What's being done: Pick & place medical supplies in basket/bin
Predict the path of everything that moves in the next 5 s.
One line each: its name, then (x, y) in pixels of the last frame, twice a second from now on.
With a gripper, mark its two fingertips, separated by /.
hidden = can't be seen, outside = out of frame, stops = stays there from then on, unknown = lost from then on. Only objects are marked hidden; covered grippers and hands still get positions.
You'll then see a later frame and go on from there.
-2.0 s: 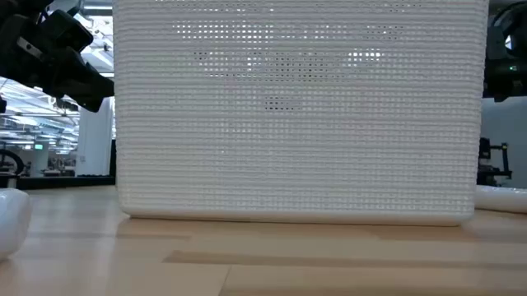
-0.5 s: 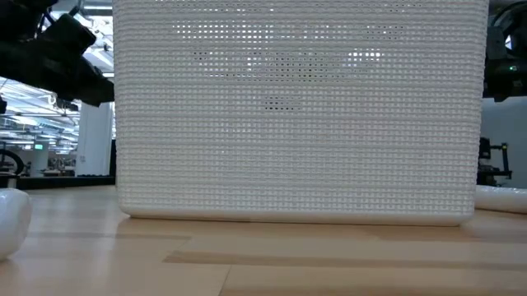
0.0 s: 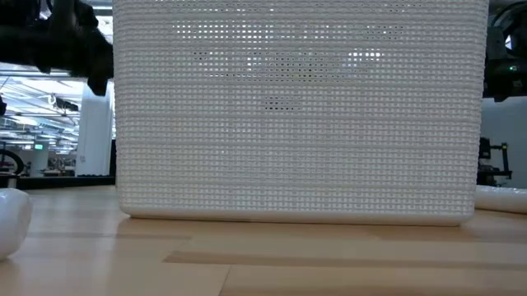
left gripper: (169, 82)/(174, 77) (185, 41)/(190, 36) outside outside outside outside outside outside outside outside outside
right gripper: (441, 107)/(449, 107) (441, 99)/(449, 99) (432, 29)/(441, 29) outside outside outside outside outside outside outside outside

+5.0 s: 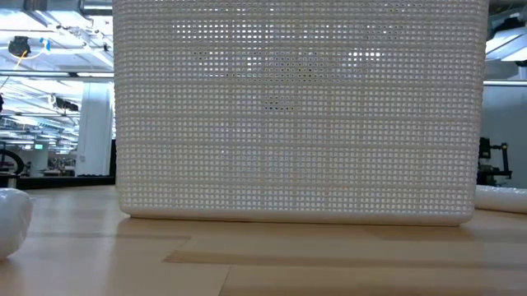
medical supply package: hidden hidden (317, 49) (296, 126) (288, 156) stops
left gripper: outside outside outside outside outside (154, 66)/(178, 66) (140, 127)/(183, 127) (132, 169)/(185, 169) (132, 178)/(185, 178) (132, 187)/(183, 187) (138, 190)/(169, 190)

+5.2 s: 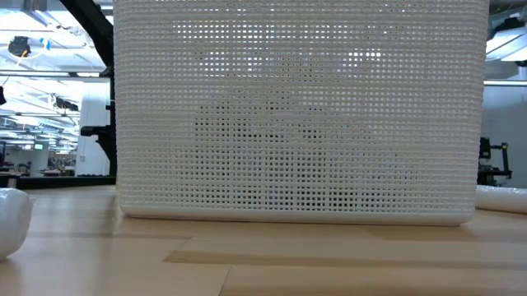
left gripper: (140, 191)/(163, 191) (146, 188)/(155, 188) (160, 153)/(168, 153) (189, 95)/(197, 95) (208, 43)/(216, 43) (214, 12)/(222, 12) outside (193, 62)/(210, 62) (120, 80)/(133, 80) (35, 80)/(42, 80) (16, 94)/(23, 95)

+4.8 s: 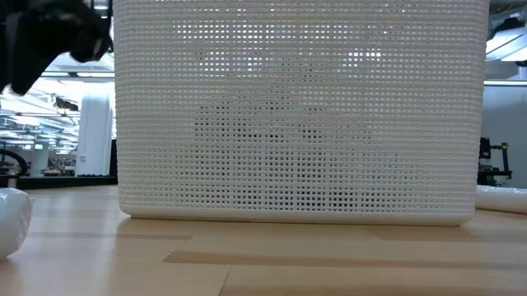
left gripper: (16, 94)/(23, 95) outside outside outside outside (0, 201)/(10, 197) (59, 162)/(68, 159) (118, 122)/(127, 121) (177, 82)/(185, 82) (208, 27)/(216, 27) (207, 16)/(229, 16)

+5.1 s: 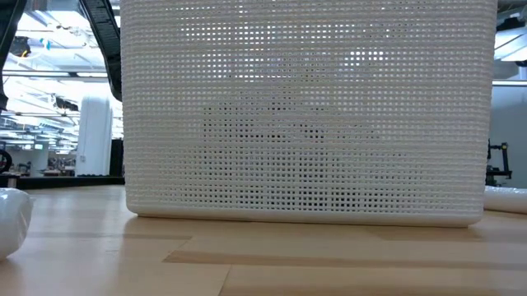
left gripper: (206, 16)/(231, 16) (177, 82)/(202, 82) (152, 127)/(181, 119) (91, 90)/(121, 84) (64, 75)/(96, 70) (46, 72)/(80, 68) (27, 68)/(61, 66) (8, 64)/(43, 64) stops
right gripper: outside outside outside outside (436, 74)/(461, 74) (433, 96)/(463, 96) (427, 133)/(466, 133) (421, 169)/(469, 169) (416, 184)/(465, 184) (418, 192)/(463, 192) (427, 198)/(461, 198)

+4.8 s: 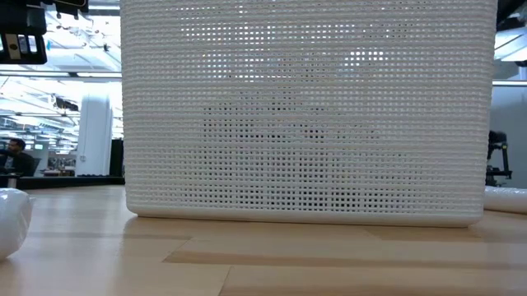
right gripper: (424, 197)/(465, 197) (431, 199)/(455, 199) (436, 201)/(446, 201) (438, 185)/(448, 185) (440, 133)/(450, 133) (441, 103)/(450, 103) outside outside outside outside outside

